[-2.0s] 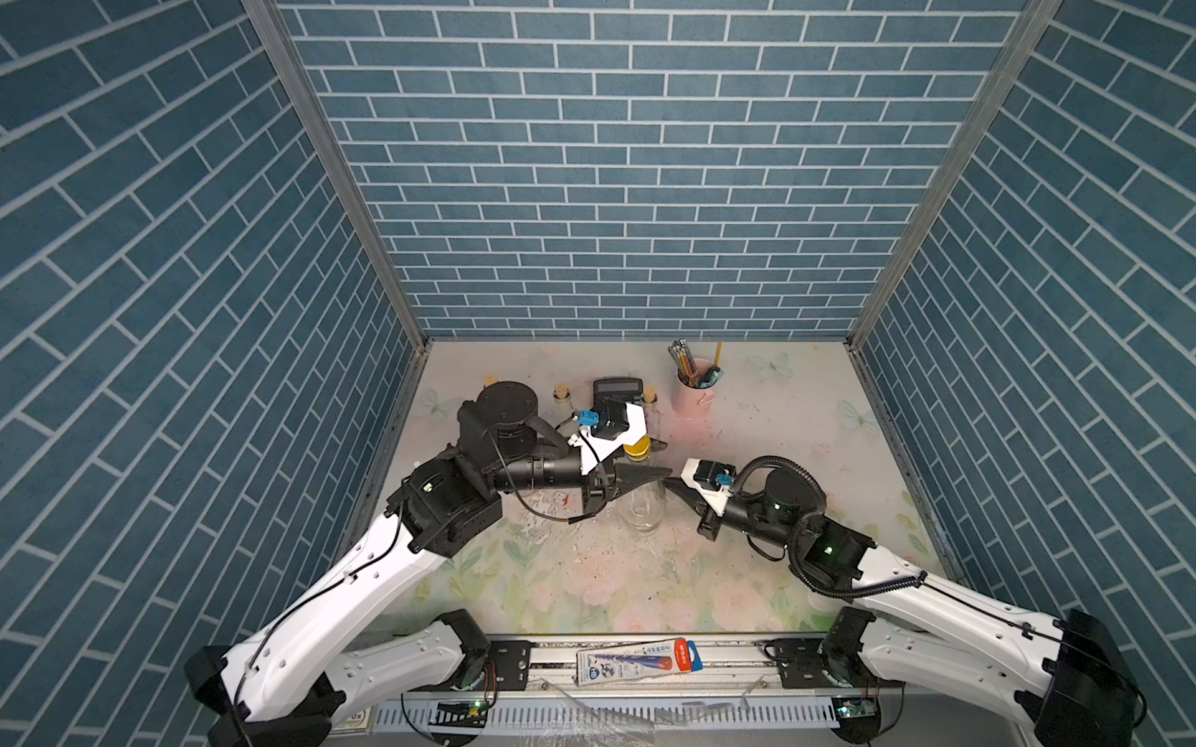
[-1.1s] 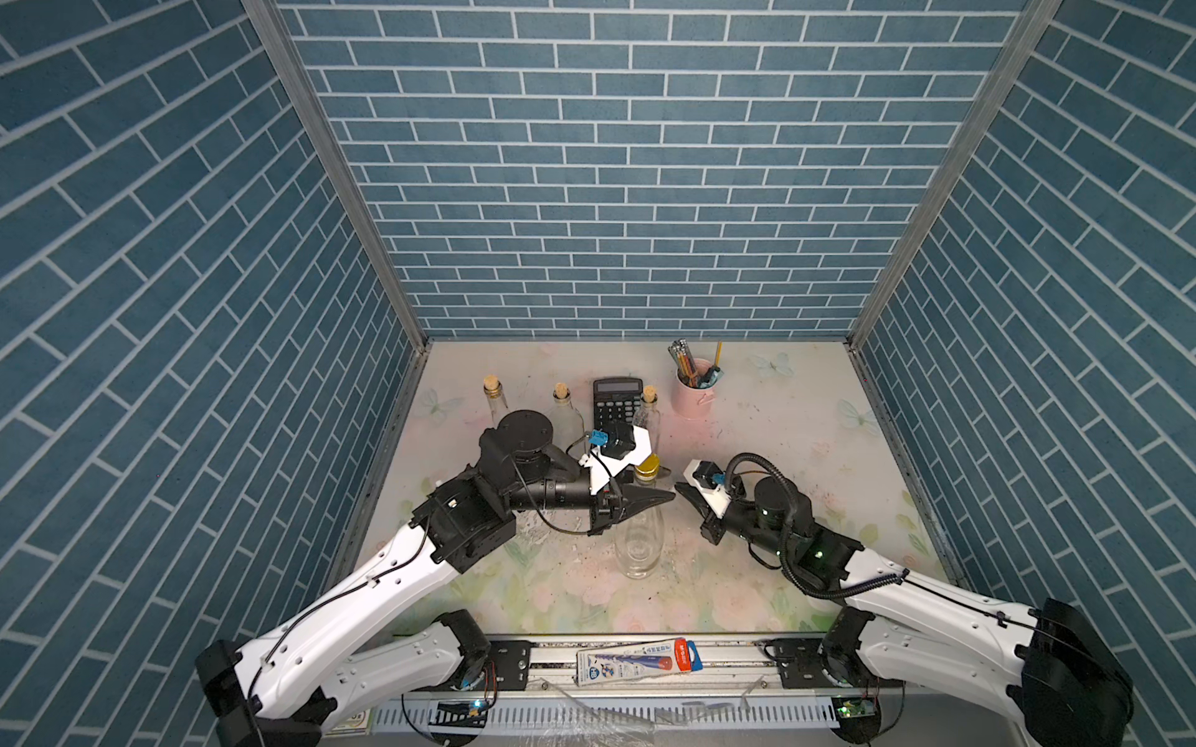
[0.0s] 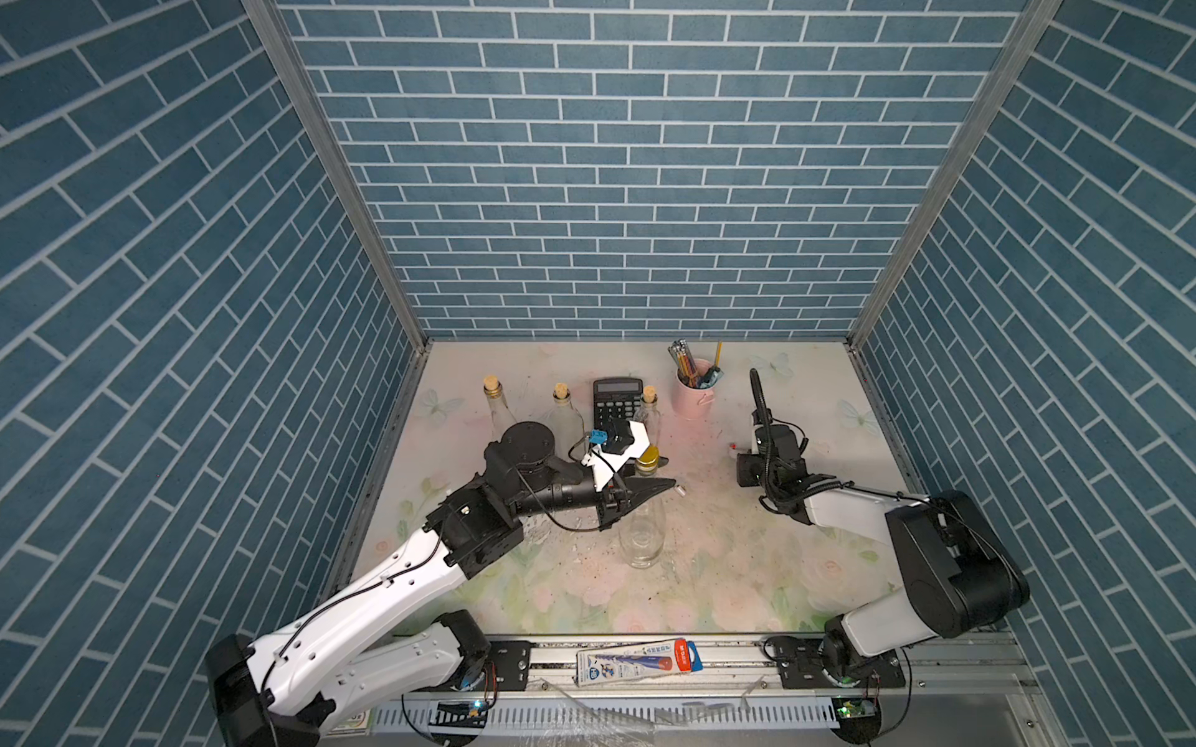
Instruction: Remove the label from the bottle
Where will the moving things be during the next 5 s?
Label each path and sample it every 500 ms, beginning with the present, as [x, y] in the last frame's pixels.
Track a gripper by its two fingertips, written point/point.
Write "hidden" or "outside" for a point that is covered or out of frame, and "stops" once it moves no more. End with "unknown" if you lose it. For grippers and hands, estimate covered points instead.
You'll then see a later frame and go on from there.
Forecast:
gold-capped glass bottle: [643, 517] [655, 514] [678, 510] [723, 464] [736, 438] [735, 431] stops
small red and white label: [734, 448] [733, 449] [736, 450] [774, 447] [785, 451] [783, 460] [774, 471] [761, 483] [753, 487] [745, 491] hidden
robot's left gripper: [668, 463]/[674, 482] [666, 463]/[672, 482] [710, 458]/[716, 476] [759, 406]/[768, 421] [772, 389]/[782, 402] [763, 376]/[783, 401] [753, 354]/[788, 397] [732, 387]/[766, 438] [714, 443]/[747, 485] [710, 450]/[744, 486] [703, 450]/[738, 484]
robot's right gripper: [748, 456]/[749, 456] [725, 465]/[742, 464] [748, 455]/[778, 460] [792, 452]/[823, 468] [797, 457]/[828, 473] [792, 468]/[824, 484] [785, 478]/[817, 493] [766, 490]/[798, 502] [749, 497]/[778, 506] stops

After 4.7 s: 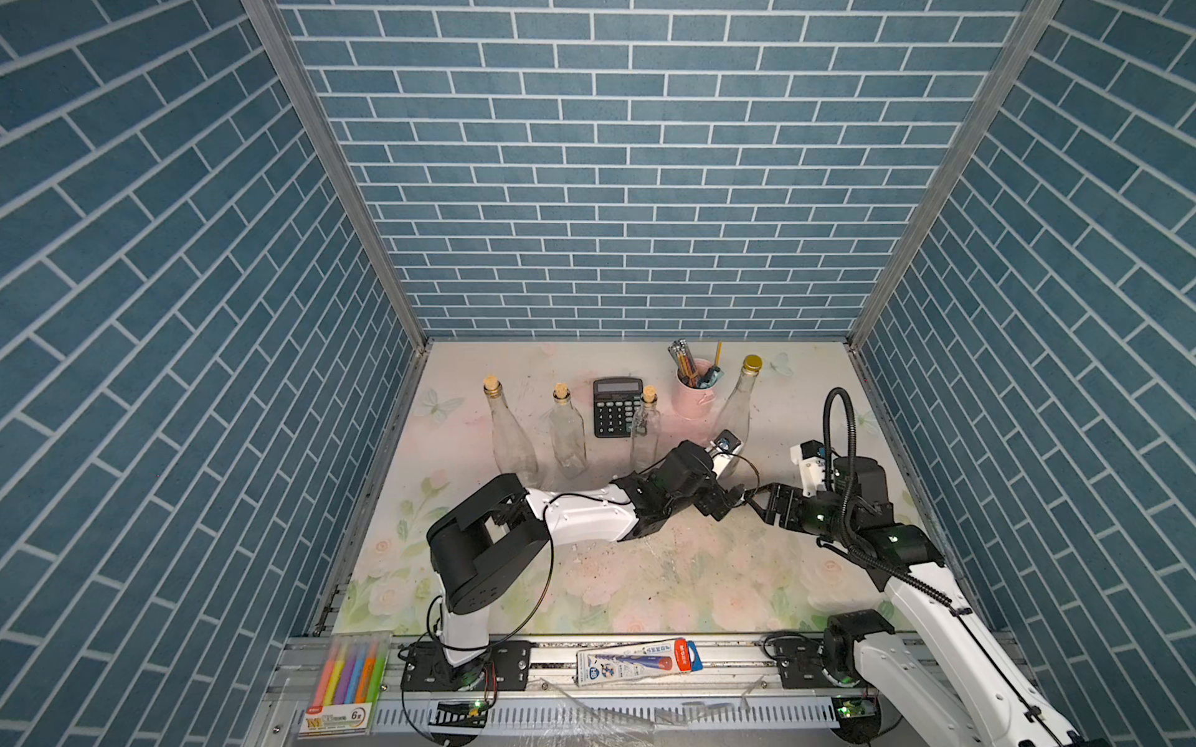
small red and white label: [742, 493] hidden hidden hidden hidden hidden hidden [732, 505] [731, 499] [733, 499] [736, 519]
robot's left gripper: [707, 451]/[741, 486] [697, 453]/[730, 487] [735, 481]/[750, 510] [738, 487]/[744, 499] [741, 495]/[742, 496] [716, 477]/[745, 520] [722, 492]/[744, 532] [730, 497]/[748, 540] [727, 486]/[748, 530] [724, 485]/[746, 527] [716, 505]/[741, 545]
robot's right gripper: [745, 495]/[771, 502] [756, 482]/[783, 498] [751, 491]/[777, 509] [749, 490]/[773, 509] [759, 468]/[785, 487] [760, 483]/[781, 501] [753, 488]/[756, 491] [731, 476]/[733, 478] [729, 485]/[731, 487] [735, 499]/[738, 500] [739, 520]/[740, 521]

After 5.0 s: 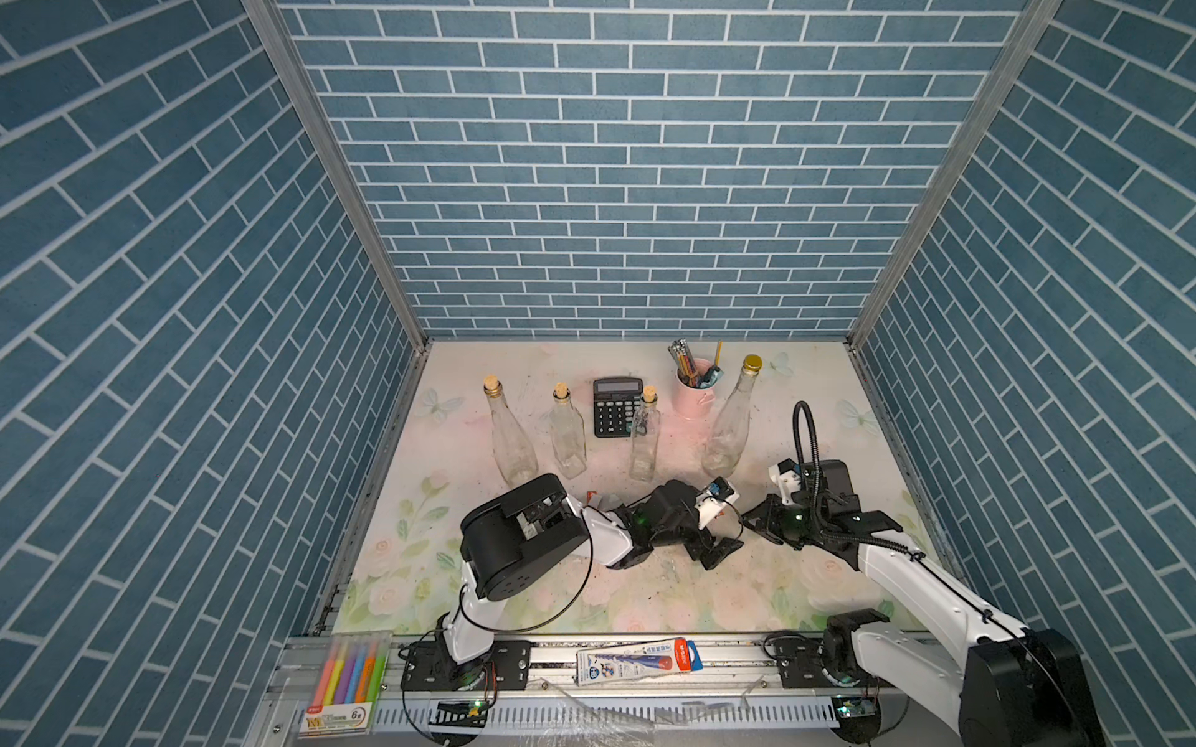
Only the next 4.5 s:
tall corked glass bottle: [510, 441] [510, 441] [510, 441] [510, 441] [510, 441] [510, 441] [510, 440] [511, 438] [514, 428] [521, 409]
robot's left gripper: [716, 505]/[741, 545] [724, 512]/[745, 554] [723, 510]/[745, 552] [718, 506]/[741, 548] [684, 488]/[710, 533] [558, 464]/[607, 487] [475, 474]/[528, 472] [460, 473]/[512, 473] [460, 472]/[509, 472] [477, 442]/[524, 447]
robot's right gripper: [739, 520]/[740, 521] [730, 515]/[730, 515] [725, 519]/[726, 519] [725, 523]/[725, 523] [735, 519]/[736, 520] [770, 474]/[815, 490] [818, 459]/[867, 473] [821, 449]/[870, 464] [819, 440]/[868, 455] [812, 441]/[861, 453]

